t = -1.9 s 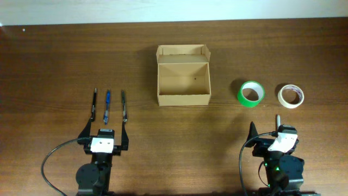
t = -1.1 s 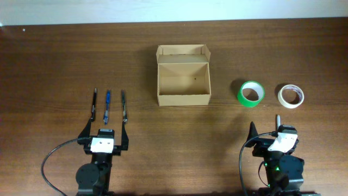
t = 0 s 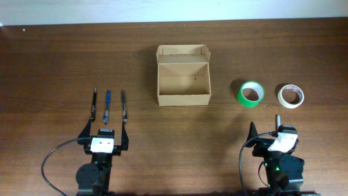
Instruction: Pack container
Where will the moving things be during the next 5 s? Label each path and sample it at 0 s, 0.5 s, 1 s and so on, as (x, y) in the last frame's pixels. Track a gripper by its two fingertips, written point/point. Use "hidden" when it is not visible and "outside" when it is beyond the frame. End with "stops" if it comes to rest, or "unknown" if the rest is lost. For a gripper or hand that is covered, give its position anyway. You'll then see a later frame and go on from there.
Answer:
green tape roll: (251, 94) (251, 94) (251, 94) (251, 94) (251, 94) (248, 95) (234, 57) (179, 62) (174, 71) (174, 77) (174, 83)
robot's left gripper: (91, 120)/(122, 122) (94, 120)/(124, 122) (85, 114)/(116, 111) (89, 74)/(117, 71) (88, 80)/(116, 76) stops
robot's right gripper: (253, 123)/(281, 126) (251, 124)/(279, 126) (248, 119)/(276, 118) (242, 78)/(269, 78) (253, 89)/(269, 99) (258, 103)/(258, 104) (259, 62)/(259, 62) (192, 59)/(192, 59) (184, 69)/(184, 69) (184, 77)/(184, 77) (182, 79)/(192, 75)

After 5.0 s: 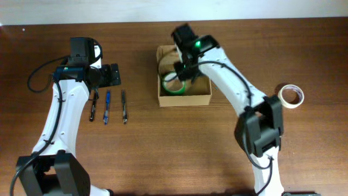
cream masking tape roll: (291, 96) (291, 96) (291, 96) (291, 97) (290, 98) (289, 100) (291, 89) (213, 67) (177, 70) (173, 77) (175, 83)
robot's right gripper: (182, 79)/(192, 75) (286, 33)/(306, 37) (293, 89)/(305, 97) (287, 103)/(300, 114) (288, 97)/(300, 108) (289, 103)/(300, 114) (292, 108)/(292, 109) (227, 47)/(227, 47) (182, 64)/(182, 64) (183, 71)/(183, 71) (182, 80)/(188, 76)

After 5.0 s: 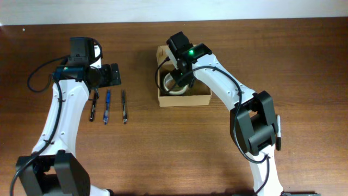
white marker with black cap: (278, 132) hidden (278, 132) (278, 132) (278, 132) (277, 131) (274, 130) (257, 62) hidden hidden (182, 93)
robot's right gripper: (182, 80)/(188, 76) (199, 39)/(215, 31) (295, 55)/(313, 58) (271, 105)/(286, 108) (271, 119)/(285, 122) (270, 131)/(280, 134) (274, 130)/(274, 130) (271, 61)/(272, 61) (198, 56)/(198, 56) (191, 73)/(191, 73) (182, 88)/(182, 88)

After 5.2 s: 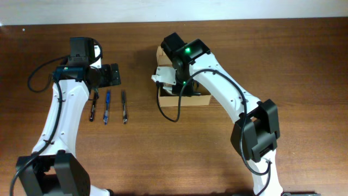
white marker with black cap: (182, 93) (183, 96) (183, 98) (197, 79) (218, 47) (194, 75) (184, 94) hidden hidden hidden hidden
robot's left gripper: (88, 80)/(116, 76) (88, 80)/(116, 76) (88, 80)/(116, 76) (88, 80)/(116, 76) (88, 78)/(115, 75) (88, 78)/(115, 74) (88, 78)/(115, 74) (88, 78)/(115, 74) (88, 77)/(115, 74) (85, 82)/(113, 82) (47, 91)/(74, 86)
robot's right gripper: (181, 91)/(181, 91) (181, 94)/(181, 93) (182, 99)/(182, 97) (176, 87)/(180, 77) (228, 38)/(242, 30) (186, 86)/(193, 78) (185, 93)/(189, 84) (180, 100)/(184, 90) (197, 65)/(209, 55) (291, 49)/(314, 59) (293, 61)/(319, 74)

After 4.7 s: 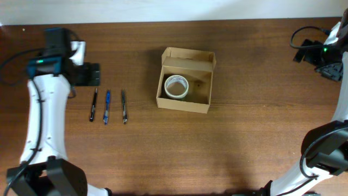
black pen: (94, 105) (94, 105) (94, 105) (92, 105) (85, 80) (126, 57) (166, 66) (184, 90) (183, 96) (185, 100) (185, 100)
robot's left gripper: (66, 77)/(96, 77) (56, 96)/(81, 92) (83, 101)/(102, 101) (90, 105)/(96, 105) (91, 103)/(91, 103) (119, 35)/(119, 35) (180, 82)/(180, 82) (184, 90)/(184, 91) (184, 97)/(184, 97) (186, 88)/(185, 98) (125, 33)/(135, 46)

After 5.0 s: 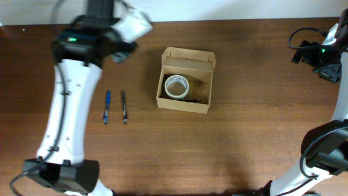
blue pen: (107, 107) (107, 107) (107, 107) (107, 107) (105, 105) (136, 74) (169, 66) (182, 87) (183, 96) (185, 98) (185, 100)
robot's left gripper: (125, 33)/(135, 46) (99, 80)/(113, 83) (103, 102)/(115, 104) (105, 110)/(116, 111) (107, 108)/(107, 108) (101, 36)/(101, 36) (177, 65)/(177, 65) (181, 86)/(181, 86) (183, 99)/(183, 99) (184, 99)/(184, 100) (183, 74)/(186, 85)

